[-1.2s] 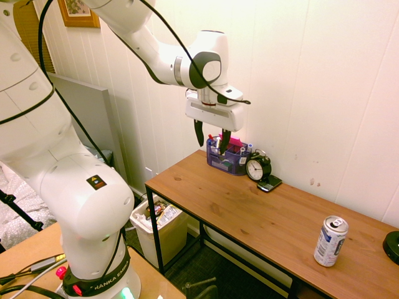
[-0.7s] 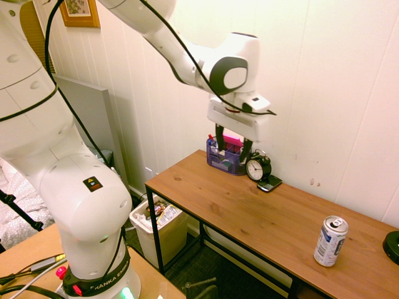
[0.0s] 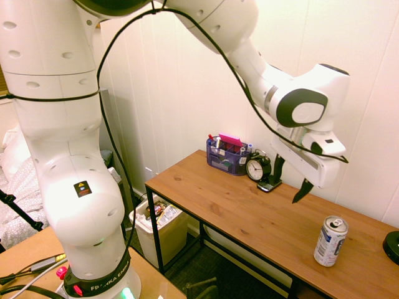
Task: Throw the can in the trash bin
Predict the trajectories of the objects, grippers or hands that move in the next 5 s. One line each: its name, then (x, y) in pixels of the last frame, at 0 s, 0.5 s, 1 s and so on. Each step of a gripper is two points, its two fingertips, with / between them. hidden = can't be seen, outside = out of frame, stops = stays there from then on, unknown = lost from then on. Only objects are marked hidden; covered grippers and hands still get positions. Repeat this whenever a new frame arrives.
white and blue drink can: (330, 241) (330, 241) (330, 241) (328, 238) (324, 234) (303, 207) (207, 146) (170, 133) (154, 134) (159, 174) (166, 216)
gripper: (299, 205)/(281, 186) (321, 239)/(304, 215) (340, 245)/(323, 221) (339, 245)/(323, 222) (336, 236)/(325, 221) (317, 209)/(306, 197) (210, 140)/(201, 134) (168, 121)/(161, 117) (161, 133)/(155, 129) (159, 135)/(153, 132) (166, 133)/(155, 128)

